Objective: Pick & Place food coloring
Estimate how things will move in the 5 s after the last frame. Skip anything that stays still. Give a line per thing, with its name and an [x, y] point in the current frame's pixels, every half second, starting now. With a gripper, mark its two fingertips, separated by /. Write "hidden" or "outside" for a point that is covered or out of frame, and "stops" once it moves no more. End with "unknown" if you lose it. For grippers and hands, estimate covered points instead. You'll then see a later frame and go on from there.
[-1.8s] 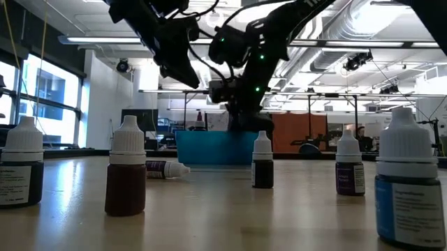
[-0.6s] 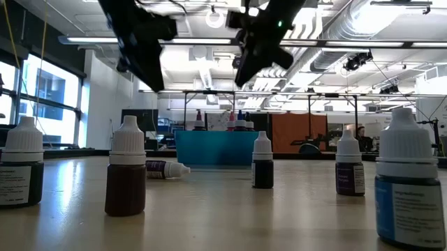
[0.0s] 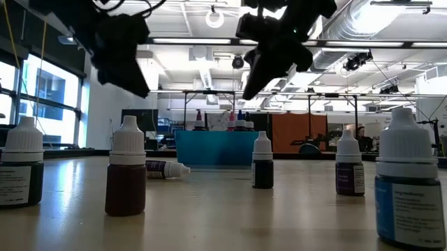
small white-capped food coloring bottle: hidden hidden hidden hidden hidden [142, 154] [177, 153] [182, 153] [182, 153] [182, 149] [186, 131]
robot's left gripper: [149, 94]/[151, 91] [155, 104]/[156, 100] [154, 108]/[154, 104] [145, 136]/[144, 134] [134, 147]/[133, 146] [136, 157]/[136, 157] [144, 153]/[144, 153] [177, 137]/[179, 137] [184, 150]/[190, 151] [189, 150]/[191, 150] [202, 108]/[204, 108]

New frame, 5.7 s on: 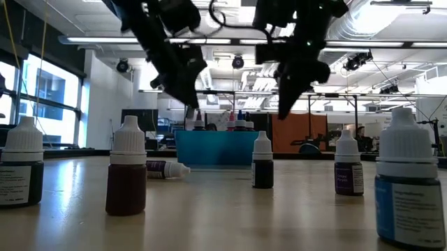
robot's left gripper: [195, 107]/[198, 107] [195, 141]/[198, 141] [194, 144]/[197, 145] [194, 144]/[200, 145] [213, 115]/[220, 113] [194, 85]/[199, 81] [181, 99]/[184, 95] [178, 134]/[173, 127] [178, 149]/[165, 145] [176, 179]/[163, 180] [172, 182]/[160, 182]
robot's right gripper: [283, 119]/[282, 118] [305, 102]/[304, 99] [306, 88]/[306, 87] [305, 89]/[305, 88] [305, 89]/[305, 88] [306, 90]/[306, 89] [307, 91]/[307, 90] [303, 90]/[303, 89] [295, 87]/[296, 87] [292, 85]/[292, 86] [292, 85]/[291, 86]

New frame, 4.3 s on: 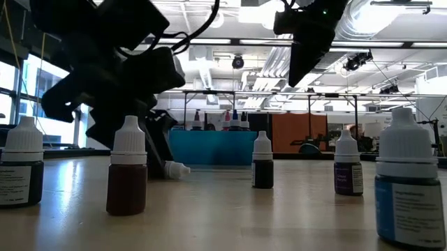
purple food coloring bottle: [166, 169] [166, 169] [166, 169] [188, 126] [197, 99] [196, 89] hidden hidden hidden hidden hidden
robot's left gripper: [175, 177]/[163, 178] [175, 180]/[164, 180] [168, 185]/[157, 189] [194, 152]/[192, 154] [202, 80]/[201, 81] [198, 104]/[198, 105] [193, 126]/[194, 126] [197, 143]/[198, 144] [197, 145]/[199, 146] [208, 128]/[211, 127] [207, 128]/[210, 127]
robot's right gripper: [292, 86]/[292, 86] [291, 85]/[291, 86] [292, 85]/[291, 86] [292, 85]/[291, 86] [293, 85]/[293, 86] [293, 85]/[293, 86] [293, 85]/[293, 86] [289, 84]/[288, 84] [273, 74]/[271, 75] [277, 88]/[269, 92] [274, 89]/[258, 97]

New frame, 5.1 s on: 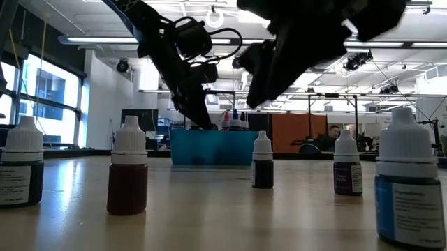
dark food coloring bottle: [263, 161] [263, 161] [256, 160] [243, 133] [231, 107] [217, 112] hidden hidden hidden hidden hidden
robot's left gripper: [207, 128]/[210, 127] [209, 128]/[211, 126] [204, 119]/[206, 115] [184, 99]/[183, 93] [176, 83]/[169, 76] [173, 78]/[166, 72] [172, 79]/[165, 73] [171, 79]/[165, 73] [172, 65]/[162, 53] [155, 42]/[128, 17] [153, 118]/[120, 111]
robot's right gripper: [268, 99]/[251, 105] [264, 167]/[248, 164] [253, 170]/[247, 168] [245, 139]/[241, 138] [233, 100]/[233, 99] [210, 124]/[211, 123] [213, 142]/[214, 140] [214, 144]/[217, 142] [210, 132]/[212, 130] [232, 94]/[231, 96] [274, 72]/[266, 77]

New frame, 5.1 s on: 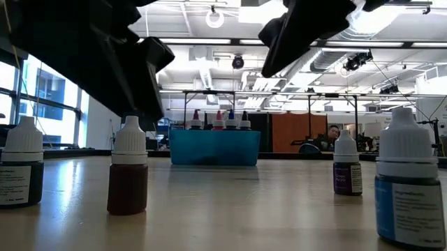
small white-capped food coloring bottle: hidden hidden hidden [178, 115] [231, 62] [233, 93] [235, 112] hidden hidden hidden hidden
robot's left gripper: [158, 119]/[130, 115] [153, 145]/[130, 148] [149, 175]/[129, 184] [204, 116]/[204, 117] [237, 77]/[239, 78] [239, 103]/[242, 103] [237, 130]/[240, 130] [243, 148]/[246, 149] [242, 149]/[248, 150] [249, 134]/[255, 132] [247, 73]/[251, 65]
robot's right gripper: [276, 67]/[267, 73] [301, 49]/[287, 60] [321, 38]/[302, 51] [318, 54]/[301, 62] [374, 85]/[356, 88] [397, 48]/[381, 52] [420, 34]/[400, 42] [420, 22]/[399, 32] [416, 22]/[396, 32] [413, 63]/[394, 67] [394, 103]/[380, 103]

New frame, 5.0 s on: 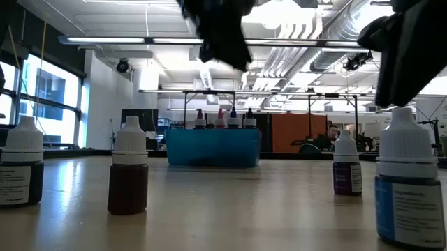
small white-capped food coloring bottle: hidden hidden hidden hidden hidden hidden [430, 165] [428, 164] [336, 114] hidden hidden
robot's left gripper: [247, 73]/[251, 65] [204, 63]/[206, 57] [169, 91]/[172, 89] [175, 84]/[178, 80] [179, 82]/[182, 77] [179, 82]/[183, 77] [179, 82]/[183, 76] [180, 81]/[183, 76] [181, 81]/[184, 75] [192, 84]/[196, 76] [190, 111]/[193, 107]
robot's right gripper: [394, 103]/[380, 103] [381, 119]/[372, 118] [386, 148]/[376, 144] [386, 150]/[378, 146] [396, 201]/[388, 193] [398, 152]/[387, 151] [411, 155]/[400, 152] [431, 184]/[420, 179] [356, 142]/[352, 141] [236, 103]/[237, 104] [241, 142]/[242, 142]

